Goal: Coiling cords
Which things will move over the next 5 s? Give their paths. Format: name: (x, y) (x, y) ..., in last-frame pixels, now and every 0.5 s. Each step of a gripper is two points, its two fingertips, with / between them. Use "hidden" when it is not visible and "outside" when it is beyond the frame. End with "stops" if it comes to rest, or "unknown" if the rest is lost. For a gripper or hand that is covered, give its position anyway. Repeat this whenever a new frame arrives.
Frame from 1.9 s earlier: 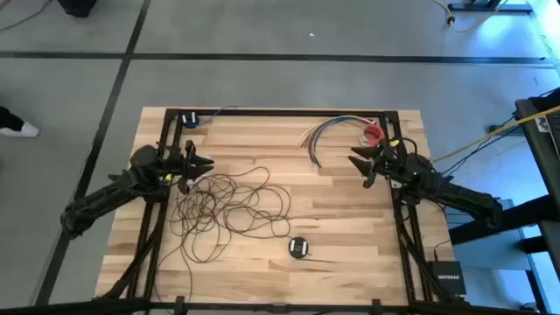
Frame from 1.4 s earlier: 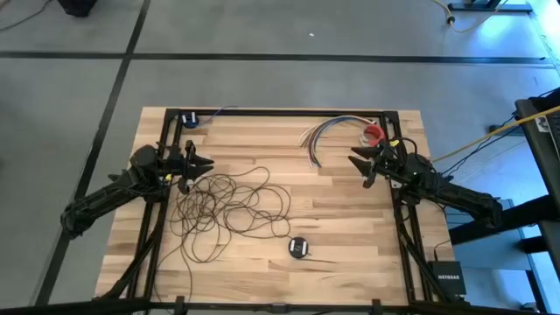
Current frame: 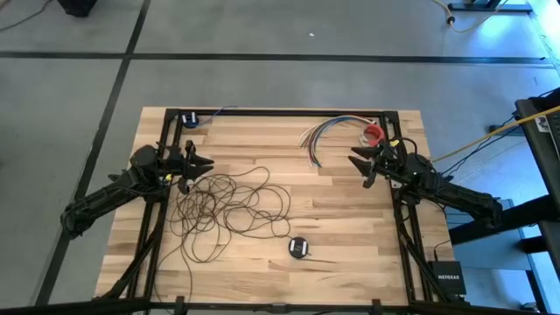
robot's left gripper: (215, 164)/(215, 168) (215, 164)/(215, 168) (215, 164)/(215, 168) (215, 164)/(215, 168) (215, 164)/(215, 168) (215, 164)/(215, 168) (215, 164)/(215, 168) (215, 164)/(215, 168) (213, 152)/(213, 156) (219, 164)/(219, 165) (246, 182)/(246, 182)

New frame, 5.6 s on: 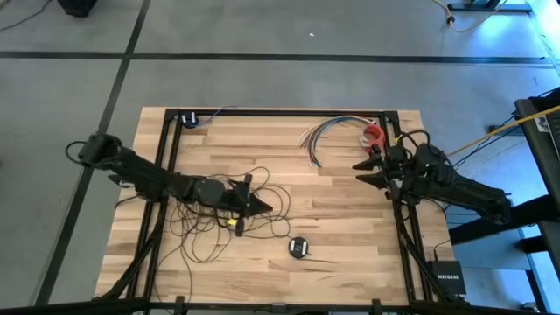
small black spool: (298, 248) (298, 248) (298, 248) (298, 248) (299, 247) (300, 245) (303, 245) (307, 249) (312, 240) (315, 225) (315, 226)
robot's left gripper: (274, 210)/(274, 210) (291, 236)/(291, 237) (303, 248)/(302, 253) (293, 246)/(289, 257) (293, 247)/(290, 255) (296, 244)/(293, 250) (297, 244)/(297, 246) (300, 245)/(300, 246) (304, 231)/(304, 231) (306, 222)/(306, 222) (306, 222)/(306, 222)
robot's right gripper: (355, 179)/(352, 170) (351, 192)/(347, 182) (352, 206)/(347, 195) (347, 204)/(344, 193) (346, 201)/(343, 190) (346, 200)/(343, 189) (346, 200)/(343, 189) (346, 200)/(343, 189) (343, 206)/(339, 195) (334, 224)/(330, 212) (325, 228)/(322, 215)

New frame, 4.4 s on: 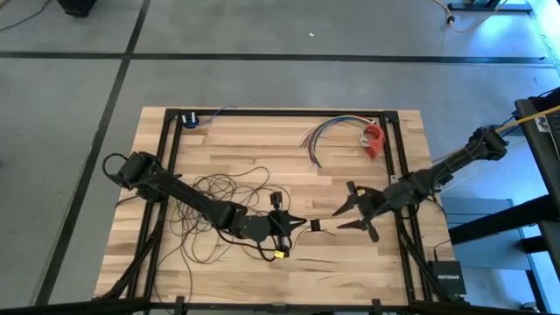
small black spool: (315, 225) (315, 226) (315, 226) (315, 225) (315, 223) (314, 218) (314, 217) (314, 217) (313, 217) (311, 216) (307, 211)
robot's left gripper: (306, 222)/(306, 222) (306, 222)/(306, 222) (306, 222)/(306, 222) (306, 222)/(306, 222) (298, 221)/(299, 228) (291, 227)/(293, 236) (293, 232)/(296, 241) (295, 239)/(297, 247) (294, 240)/(294, 241) (295, 224)/(296, 225) (301, 225)/(301, 225)
robot's right gripper: (336, 228)/(332, 216) (326, 228)/(323, 216) (323, 224)/(321, 214) (322, 219)/(321, 218) (321, 217)/(321, 217) (320, 212)/(320, 211) (320, 212)/(320, 211) (320, 212)/(320, 211) (321, 212)/(321, 211) (316, 211)/(316, 210) (313, 199)/(313, 198)

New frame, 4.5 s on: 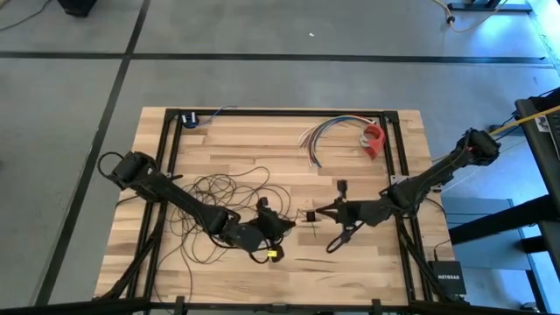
small black spool: (311, 216) (307, 211) (303, 206) (299, 201) (305, 202) (314, 207) (314, 210) (310, 208) stops
robot's left gripper: (295, 224)/(296, 225) (301, 225)/(301, 225) (309, 218)/(309, 218) (315, 218)/(315, 218) (310, 219)/(310, 219) (303, 216)/(303, 216) (299, 208)/(299, 208) (302, 205)/(302, 206) stops
robot's right gripper: (316, 211)/(316, 210) (313, 199)/(313, 198) (308, 199)/(308, 198) (307, 198)/(307, 198) (313, 197)/(313, 196) (322, 206)/(322, 205) (323, 207)/(322, 207) (318, 205)/(318, 205) stops

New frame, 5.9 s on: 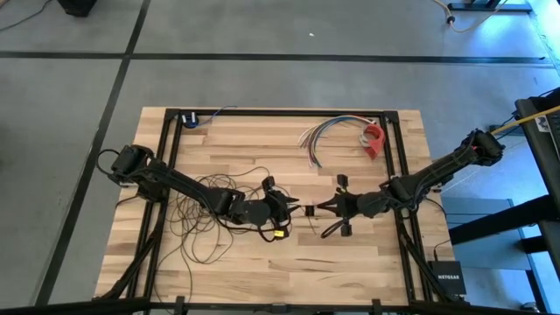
robot's left gripper: (299, 201)/(300, 206) (300, 203)/(301, 208) (301, 204)/(301, 206) (301, 206)/(301, 206) (301, 206)/(301, 206) (302, 209)/(302, 209) (302, 212)/(302, 212) (303, 212)/(303, 212) (304, 212)/(304, 213) (303, 211)/(304, 214) (292, 208)/(293, 211)

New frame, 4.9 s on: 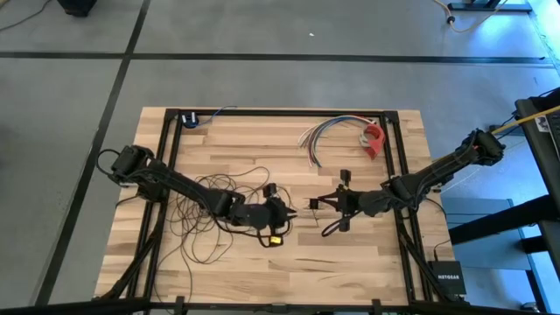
small black spool: (313, 204) (313, 204) (314, 205) (314, 205) (315, 205) (315, 201) (310, 191) (305, 181) (301, 179) (305, 182) (313, 194)
robot's left gripper: (295, 211)/(296, 214) (290, 199)/(291, 209) (288, 188)/(288, 197) (289, 189)/(289, 191) (277, 181)/(277, 182) (283, 182)/(283, 182) (292, 192)/(292, 192) (306, 202)/(306, 202) (307, 213)/(307, 213) (280, 213)/(280, 213) (255, 192)/(256, 192)
robot's right gripper: (318, 199)/(318, 199) (318, 200)/(318, 200) (318, 201)/(318, 201) (318, 201)/(318, 201) (320, 200)/(320, 200) (321, 199)/(321, 199) (318, 182)/(318, 181) (312, 175)/(312, 175) (307, 175)/(307, 175) (310, 179)/(310, 179) (318, 189)/(318, 189)

